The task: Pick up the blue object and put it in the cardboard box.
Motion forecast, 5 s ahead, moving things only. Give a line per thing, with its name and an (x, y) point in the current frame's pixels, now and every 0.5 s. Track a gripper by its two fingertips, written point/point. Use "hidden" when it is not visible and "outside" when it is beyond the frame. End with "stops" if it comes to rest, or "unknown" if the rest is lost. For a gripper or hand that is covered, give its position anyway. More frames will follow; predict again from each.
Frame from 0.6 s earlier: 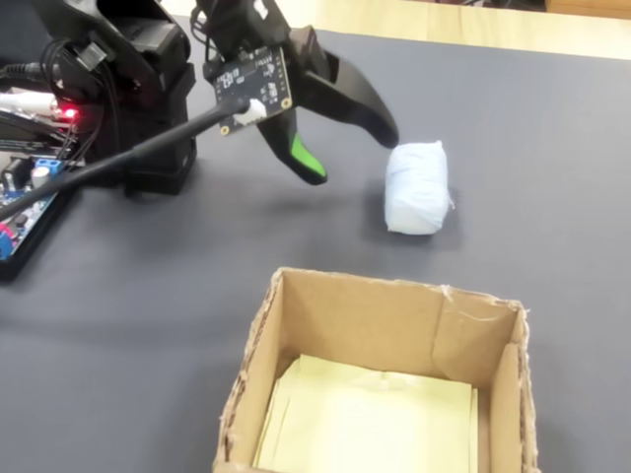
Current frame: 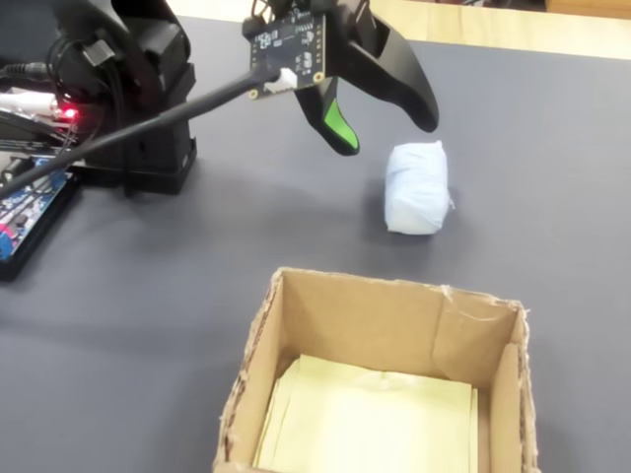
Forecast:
light blue yarn roll: (417, 188) (408, 189) (405, 189) (426, 187) (425, 229) (418, 281) (411, 333) (408, 377) (408, 418) (407, 435) (407, 435)
gripper: (423, 137)/(369, 151) (438, 181)/(382, 184) (427, 202)/(390, 203) (465, 187)/(428, 203) (473, 132)/(442, 160) (476, 210)/(453, 227) (429, 343)/(412, 344) (437, 326)/(406, 328) (539, 121)/(484, 169) (430, 135)/(389, 169) (380, 169)/(341, 196)

